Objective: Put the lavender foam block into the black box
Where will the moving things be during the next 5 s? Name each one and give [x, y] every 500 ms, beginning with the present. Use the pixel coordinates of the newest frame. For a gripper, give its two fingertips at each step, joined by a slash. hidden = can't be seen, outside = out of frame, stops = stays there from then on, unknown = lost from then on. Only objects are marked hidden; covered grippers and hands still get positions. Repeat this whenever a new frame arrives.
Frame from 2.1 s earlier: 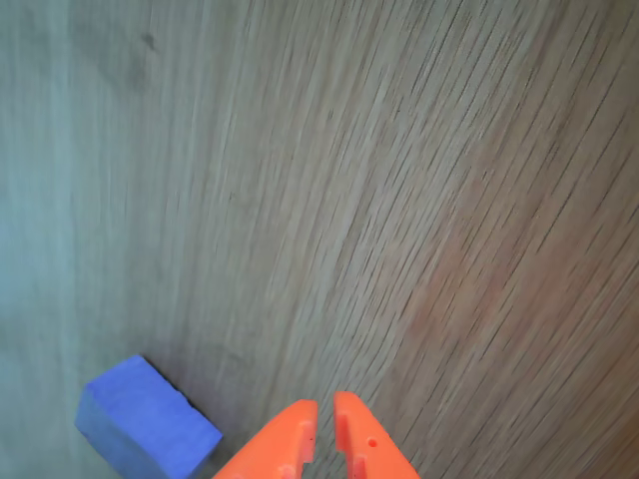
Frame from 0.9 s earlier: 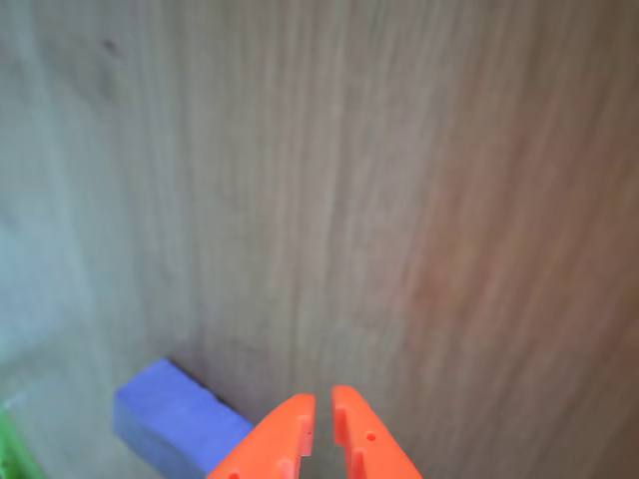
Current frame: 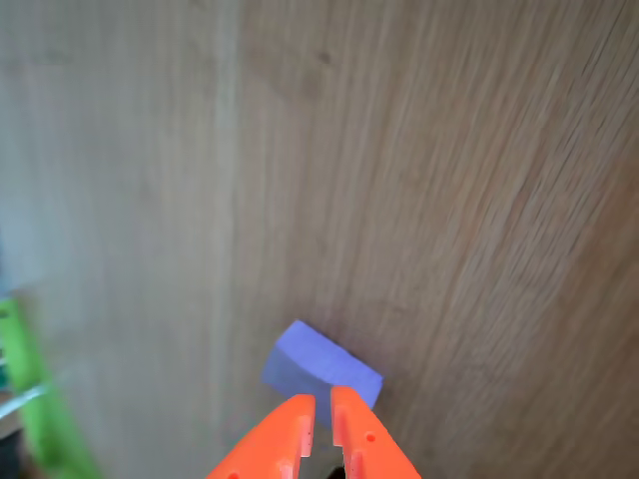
lavender foam block: [321, 377] [307, 325] [292, 273] [298, 250] [322, 262] [292, 241] [272, 233] [291, 274] [294, 296] [287, 305] [276, 310]
orange gripper: [309, 395]/[338, 387] [310, 398]/[340, 390] [312, 401]/[342, 393] [312, 402]/[342, 394] [311, 401]/[341, 393] [313, 401]/[343, 392] [314, 401]/[344, 392] [314, 404]/[344, 396] [258, 405]/[343, 397] [165, 404]/[343, 396] [108, 406]/[344, 396]

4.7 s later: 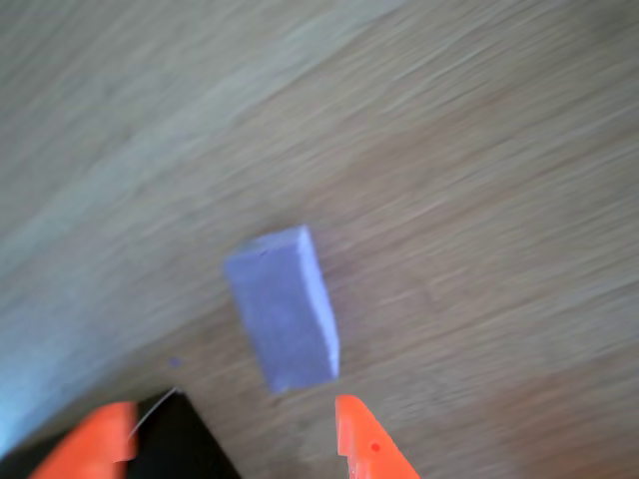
lavender foam block: [284, 308] [272, 310] [273, 306] [274, 303] [269, 305] [239, 332] [243, 349] [269, 357] [290, 364] stops
orange gripper: [128, 403]/[342, 396] [95, 408]/[344, 395] [81, 411]/[344, 394] [68, 415]/[344, 394] [56, 418]/[345, 394] [52, 425]/[345, 400] [94, 420]/[349, 400] [168, 408]/[355, 397] [228, 399]/[360, 394] stops

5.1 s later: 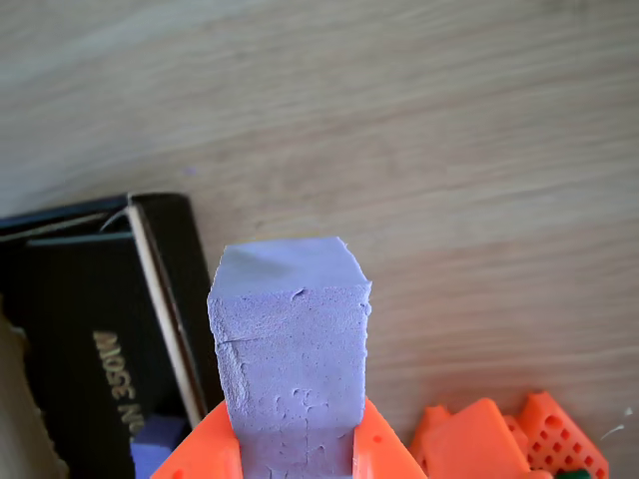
lavender foam block: [292, 364] [289, 332] [286, 299] [252, 299] [170, 347] hidden hidden hidden hidden hidden hidden
orange gripper: [230, 400]/[360, 396] [200, 399]/[353, 394] [171, 398]/[346, 392] [193, 398]/[342, 392] [293, 401]/[343, 394] [311, 401]/[342, 392] stops

